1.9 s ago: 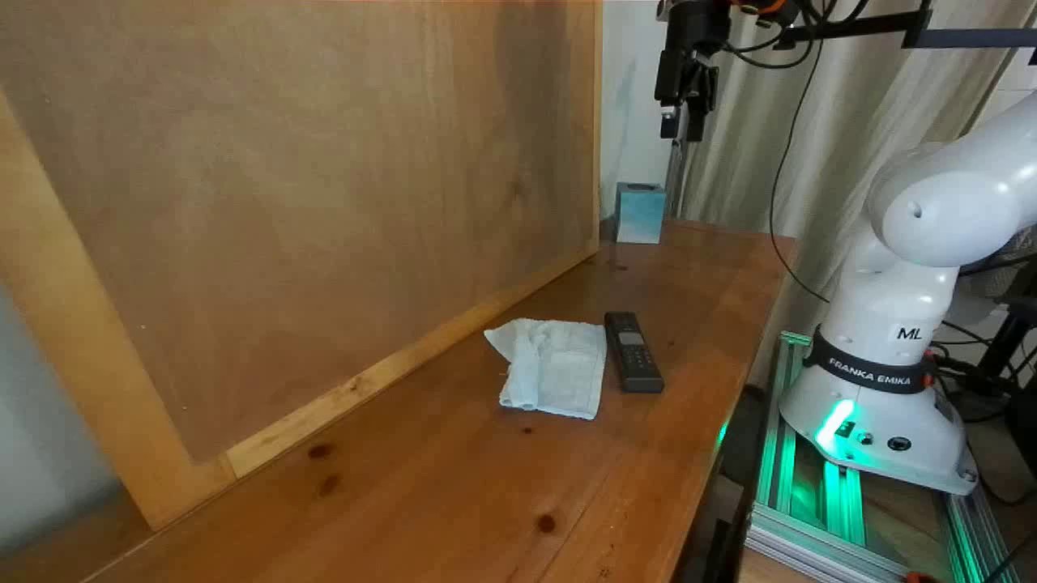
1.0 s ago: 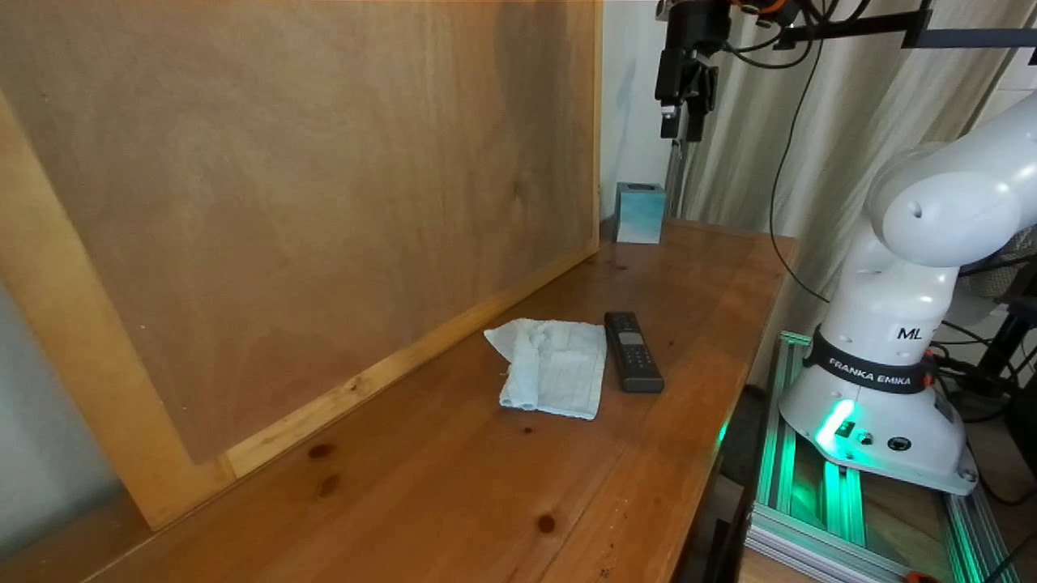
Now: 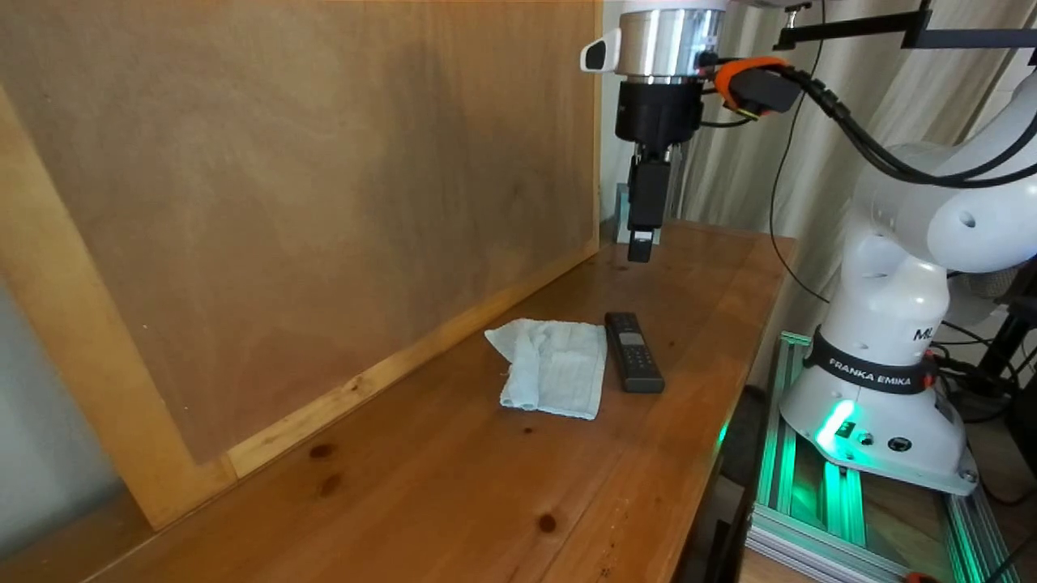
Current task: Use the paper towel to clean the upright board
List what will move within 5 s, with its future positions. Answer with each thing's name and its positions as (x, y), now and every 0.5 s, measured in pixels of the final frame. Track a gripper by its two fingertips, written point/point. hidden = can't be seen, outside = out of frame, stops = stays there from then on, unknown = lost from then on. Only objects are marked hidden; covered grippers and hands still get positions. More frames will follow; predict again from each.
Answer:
white paper towel: (551, 366) (551, 366) (551, 366) (551, 366) (551, 366) (551, 366) (551, 366) (551, 365) (551, 363) (551, 361) (541, 341)
gripper: (637, 228)/(637, 257) (636, 228)/(636, 256) (601, 255)/(600, 286) (589, 325)/(585, 365) (596, 352)/(578, 396) (589, 353)/(564, 394) (579, 352)/(552, 390) (561, 344)/(530, 375) (564, 350)/(532, 382) (552, 360)/(531, 382) (539, 369)/(535, 373)

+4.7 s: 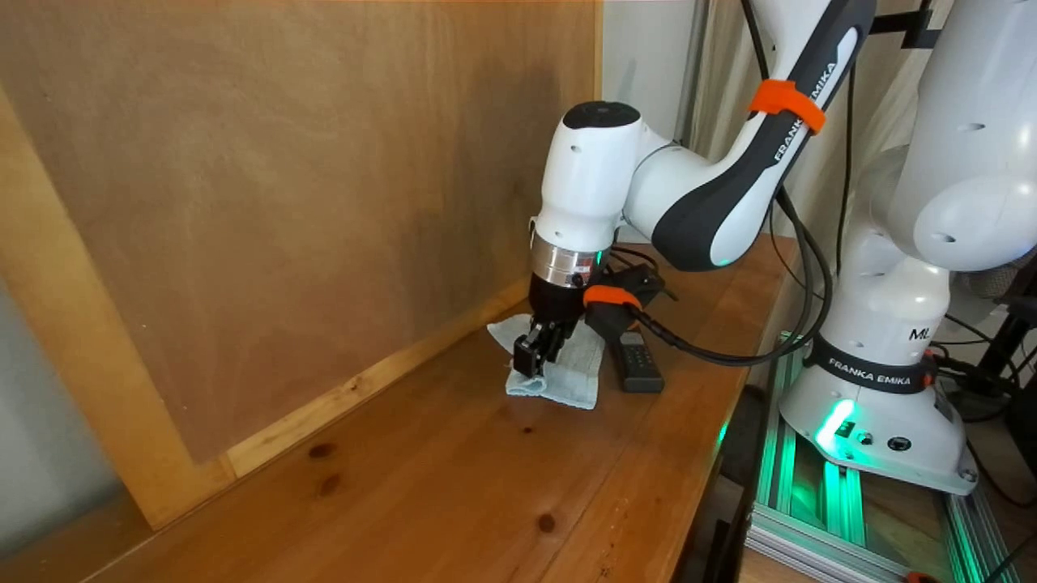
white paper towel: (551, 360) (533, 324) (514, 289) (497, 255) (496, 246) (486, 225) (473, 200) (466, 197) (462, 219) (473, 236) (487, 248)
gripper: (546, 365)/(533, 379) (536, 367)/(533, 370) (508, 297)/(505, 299) (495, 215)/(491, 216) (495, 208)/(491, 208) (481, 181)/(477, 181) (459, 147)/(455, 146) (451, 148)/(447, 146) (450, 169)/(445, 168) (465, 212)/(461, 212) (479, 208)/(475, 208)

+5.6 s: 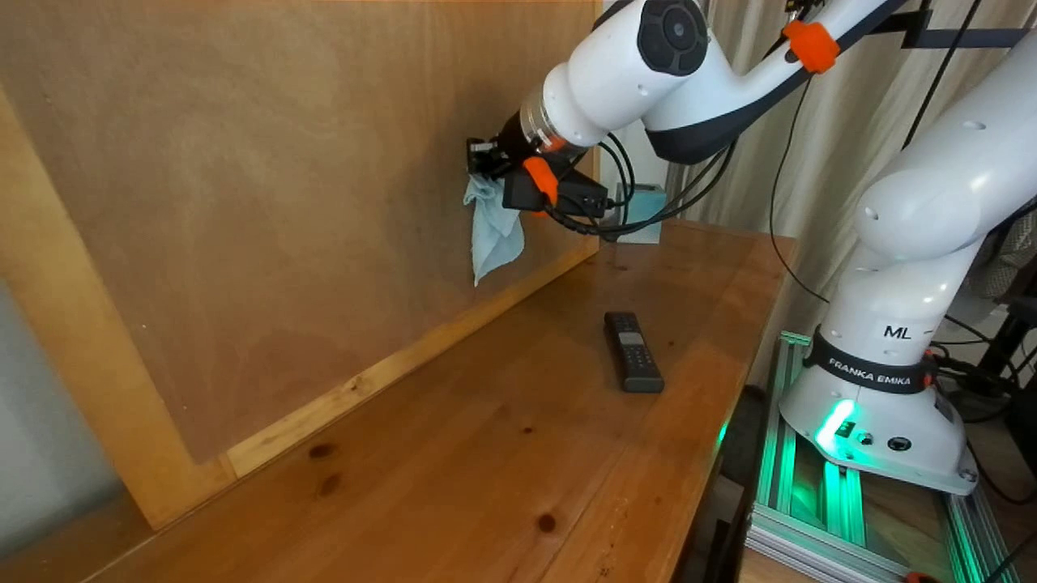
white paper towel: (494, 225) (475, 200) (456, 175) (454, 194) (463, 242) (478, 249) (490, 235) (487, 204) (477, 179) (470, 181) (474, 221)
gripper: (483, 178)/(479, 177) (474, 130)/(469, 128) (439, 109)/(435, 106) (429, 156)/(424, 154) (445, 204)/(440, 203) (469, 215)/(465, 215) (475, 191)/(471, 191) (472, 152)/(467, 151) (461, 118)/(457, 116) (445, 123)/(441, 121) (457, 166)/(452, 165)

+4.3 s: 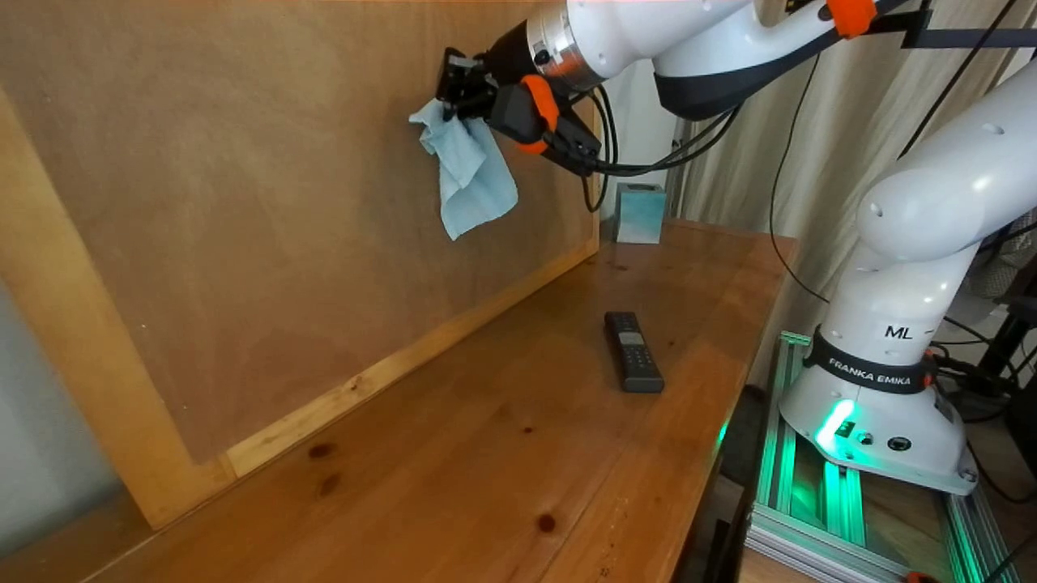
white paper towel: (468, 168) (472, 208) (476, 247) (476, 268) (472, 277) (482, 308) (492, 334) (524, 433) (535, 479) (528, 496) (510, 503)
gripper: (448, 116)/(443, 114) (448, 147)/(444, 145) (463, 200)/(459, 199) (461, 218)/(457, 217) (450, 214)/(446, 212) (458, 250)/(453, 248) (465, 273)/(461, 272) (501, 398)/(497, 400) (502, 437)/(499, 440) (505, 455)/(493, 473) (503, 410)/(469, 455)

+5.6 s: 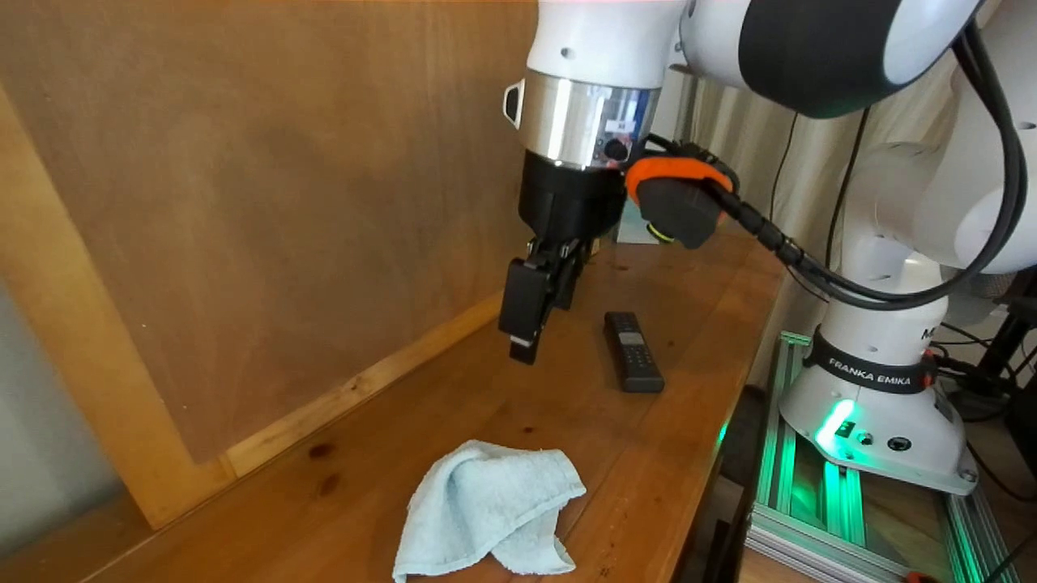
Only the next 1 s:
gripper: (556, 306)/(521, 354) (539, 240)/(508, 273) (534, 235)/(504, 265)

